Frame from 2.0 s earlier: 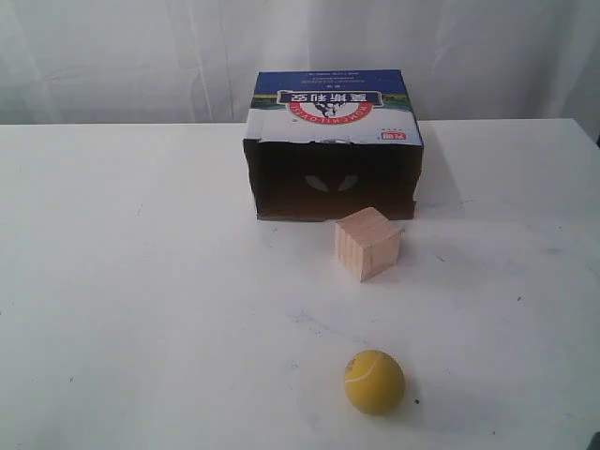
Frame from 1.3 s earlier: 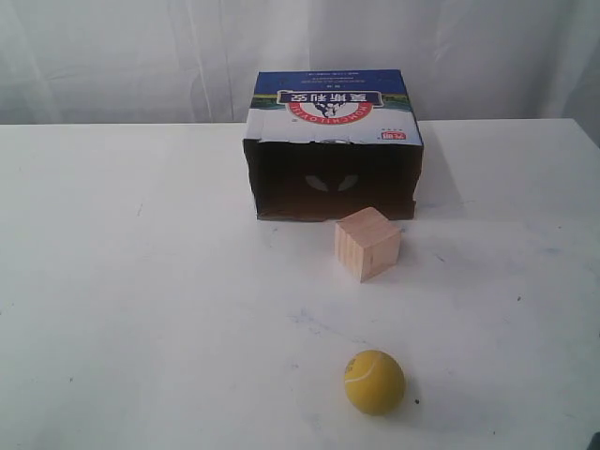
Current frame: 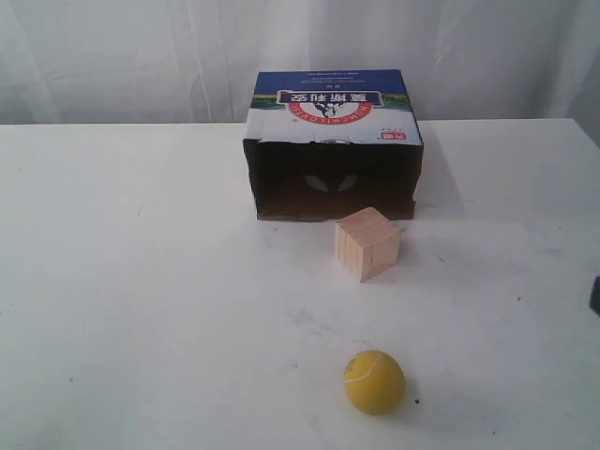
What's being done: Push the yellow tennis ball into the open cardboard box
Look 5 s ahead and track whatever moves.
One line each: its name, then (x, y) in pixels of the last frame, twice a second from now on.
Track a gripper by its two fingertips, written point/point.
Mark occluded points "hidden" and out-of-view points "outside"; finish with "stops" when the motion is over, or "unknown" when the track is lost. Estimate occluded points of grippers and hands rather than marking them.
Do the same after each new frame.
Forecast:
yellow tennis ball: (374, 382) (374, 382) (374, 382) (372, 380) (359, 372) (336, 364) (317, 354) (303, 342) (279, 324) (263, 311) (272, 299)
robot's right gripper: (590, 294)/(590, 294) (385, 339)/(385, 339) (367, 374)/(367, 374) (368, 373)/(368, 373) (334, 346)/(334, 346) (319, 321)/(319, 321) (315, 339)/(315, 339) (292, 298)/(292, 298) (265, 287)/(265, 287) (242, 297)/(242, 297) (258, 278)/(258, 278)

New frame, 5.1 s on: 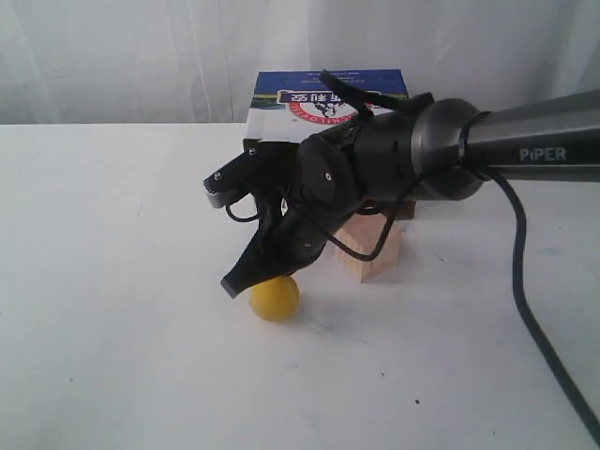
yellow tennis ball: (275, 296) (284, 278) (271, 225) (350, 157) hidden hidden hidden hidden hidden hidden hidden
robot's right gripper: (264, 268)/(264, 268) (266, 276)/(266, 276) (291, 251)/(291, 251) (324, 157)/(324, 157) (290, 162)/(290, 162) (289, 168)/(289, 168) (411, 191)/(411, 191) (535, 264)/(535, 264) (583, 326)/(583, 326) outside outside

